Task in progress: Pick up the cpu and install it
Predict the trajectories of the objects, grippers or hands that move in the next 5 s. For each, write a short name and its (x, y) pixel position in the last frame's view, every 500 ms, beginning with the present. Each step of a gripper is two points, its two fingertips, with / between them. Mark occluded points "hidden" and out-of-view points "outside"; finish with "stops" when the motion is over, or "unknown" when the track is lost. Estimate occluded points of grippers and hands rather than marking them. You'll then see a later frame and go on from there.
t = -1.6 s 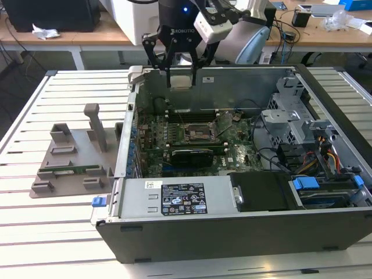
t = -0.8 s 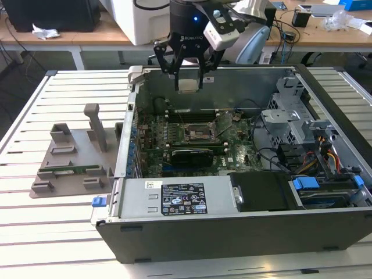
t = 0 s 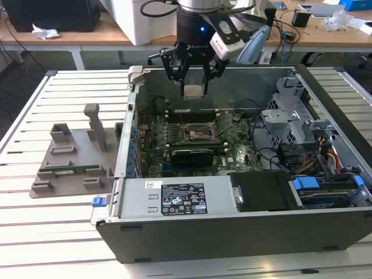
square silver CPU: (194, 92) (195, 96) (197, 101) (199, 105) (200, 108) (202, 111) stops
gripper: (202, 94)/(183, 95) (204, 98)/(185, 100) (205, 103)/(187, 104) (207, 106)/(188, 107) (208, 109)/(190, 110) (210, 112)/(192, 113) stops

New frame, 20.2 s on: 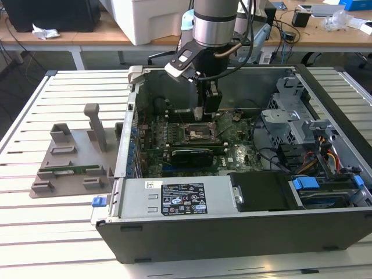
square silver CPU: (202, 113) (202, 113) (202, 114) (202, 114) (202, 115) (202, 115) (201, 117) (201, 120) (200, 124) (199, 126) (199, 129)
gripper: (205, 120)/(202, 109) (205, 120)/(202, 109) (205, 120)/(202, 109) (205, 120)/(201, 109) (205, 120)/(201, 109) (204, 122)/(201, 110) (204, 123)/(200, 112) (203, 126)/(200, 114) (202, 130)/(199, 119) (201, 132)/(199, 121) (200, 135)/(198, 123)

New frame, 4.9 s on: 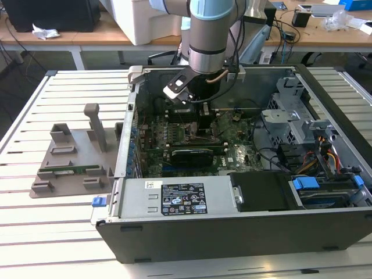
gripper: (200, 134)/(198, 123) (200, 136)/(198, 125) (200, 137)/(198, 126) (200, 139)/(197, 127) (200, 139)/(197, 128) (200, 139)/(197, 128) (200, 139)/(197, 127) (200, 139)/(197, 126) (200, 137)/(198, 124) (199, 131)/(198, 131) (198, 133)/(198, 132)

